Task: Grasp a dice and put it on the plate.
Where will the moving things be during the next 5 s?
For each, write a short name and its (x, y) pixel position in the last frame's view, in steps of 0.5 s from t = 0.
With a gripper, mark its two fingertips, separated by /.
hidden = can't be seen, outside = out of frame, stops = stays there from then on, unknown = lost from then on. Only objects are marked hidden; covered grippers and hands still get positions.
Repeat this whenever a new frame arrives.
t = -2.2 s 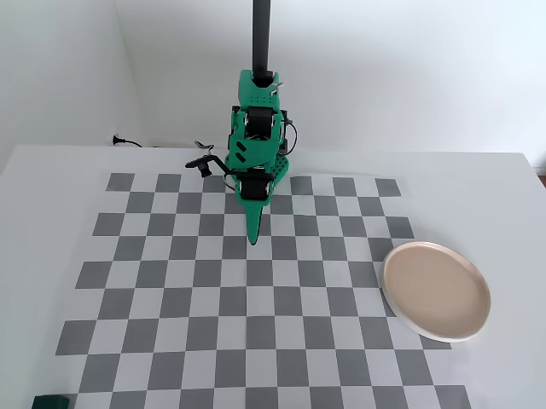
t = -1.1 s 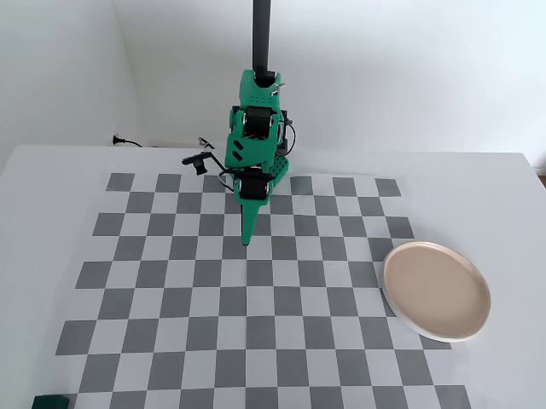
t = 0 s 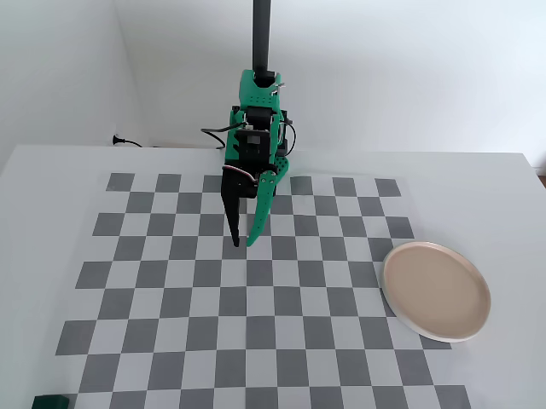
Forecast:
gripper: (238, 248)/(244, 249) (236, 244)/(257, 245) (155, 265)/(185, 275) (71, 291)/(99, 310) (37, 321)/(60, 343) (14, 367)/(36, 391) (9, 392)/outside (14, 403)/outside (35, 407)/outside (44, 407)/outside outside

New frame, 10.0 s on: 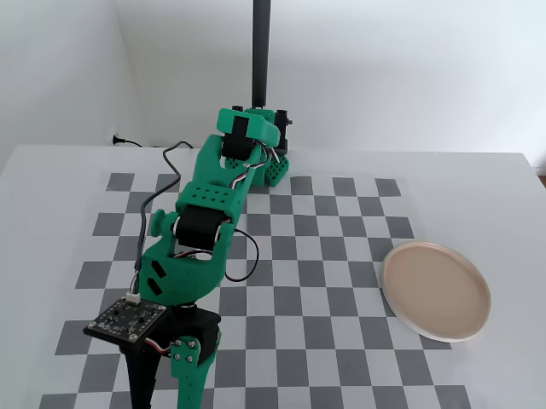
dark green dice: hidden (235, 395) (302, 354) (371, 311) (413, 284) (455, 256) (448, 287) (441, 294) stops
gripper: outside outside (284, 367)/(314, 368) (391, 293)/(418, 287) (435, 261)/(456, 253) (438, 263)/(454, 254) (435, 296)/(449, 288) (425, 299)/(449, 285) (449, 292)/(479, 274) (439, 269)/(461, 260) (371, 220)/(371, 220)

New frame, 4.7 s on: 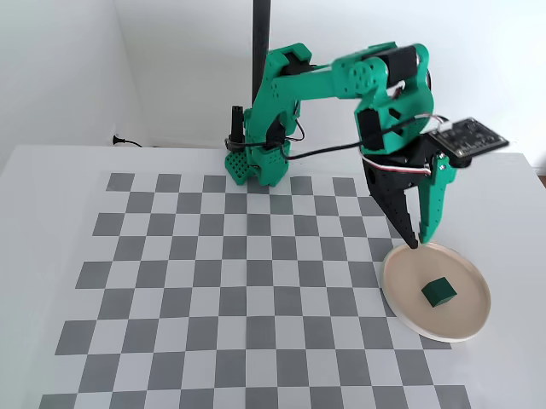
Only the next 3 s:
gripper: (419, 248)/(424, 247) (337, 216)/(337, 216) (275, 232)/(275, 232) (247, 265)/(247, 265) (250, 252)/(250, 252) (254, 246)/(254, 246) (252, 245)/(252, 245)

